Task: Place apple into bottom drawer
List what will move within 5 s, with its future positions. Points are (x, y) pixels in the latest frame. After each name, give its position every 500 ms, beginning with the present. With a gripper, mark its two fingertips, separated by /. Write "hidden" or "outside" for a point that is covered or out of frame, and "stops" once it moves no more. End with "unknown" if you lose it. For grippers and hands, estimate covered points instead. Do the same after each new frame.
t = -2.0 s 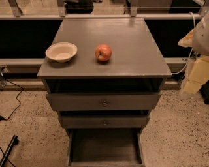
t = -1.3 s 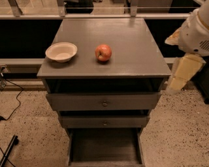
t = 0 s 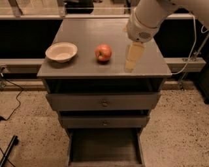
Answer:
robot gripper: (128, 71)/(123, 30) (119, 67)/(120, 28) (118, 66)/(120, 27) (110, 62)/(113, 29) (106, 62)/(109, 33) (104, 63)/(108, 37) (102, 63)/(106, 39) (102, 60)/(105, 44) (104, 58)/(105, 46) stops

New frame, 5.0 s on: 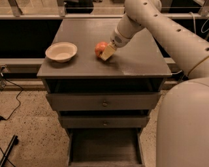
red apple: (103, 50) (102, 50) (100, 49) (95, 49) (94, 48) (94, 47) (94, 48) (96, 49) (95, 48) (94, 47) (92, 45)
robot gripper: (103, 59)/(104, 47) (102, 61)/(104, 48) (100, 65)/(103, 44) (98, 63)/(102, 40) (96, 61)/(100, 37) (93, 59)/(97, 35) (91, 57)/(94, 33) (91, 58)/(94, 38) (91, 56)/(92, 43) (90, 55)/(92, 42) (89, 54)/(90, 39)

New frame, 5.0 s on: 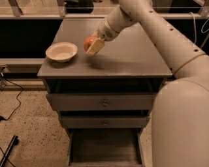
red apple: (92, 45) (103, 49) (125, 63) (125, 65) (129, 83) (133, 102) (135, 107) (139, 122) (138, 124) (135, 128) (129, 134)
robot gripper: (89, 54)/(90, 39) (100, 61)/(101, 41) (122, 78)/(123, 52) (122, 80)/(124, 54) (124, 97)/(125, 71) (127, 116)/(127, 90) (129, 121)/(129, 95) (133, 134)/(133, 110) (133, 137)/(133, 113) (130, 140)/(131, 117) (123, 144)/(125, 123)

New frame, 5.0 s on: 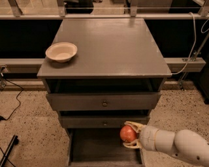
red apple: (129, 134) (126, 136) (122, 142) (117, 150) (115, 153) (116, 148) (118, 146) (117, 147) (117, 146) (117, 145) (117, 144)
robot gripper: (123, 144)/(125, 123) (121, 147)/(122, 126) (118, 153)/(118, 132) (114, 160)/(113, 141) (113, 163)/(111, 144) (114, 158)/(112, 140) (116, 154)/(114, 139) (114, 155)/(113, 140) (114, 154)/(114, 139) (115, 152)/(114, 138) (115, 151)/(115, 137)

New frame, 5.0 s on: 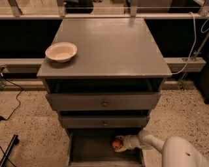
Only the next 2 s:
robot gripper: (115, 151)/(115, 137) (115, 150)/(115, 137) (115, 151)/(116, 137) (116, 155)/(116, 133) (118, 159)/(117, 132)

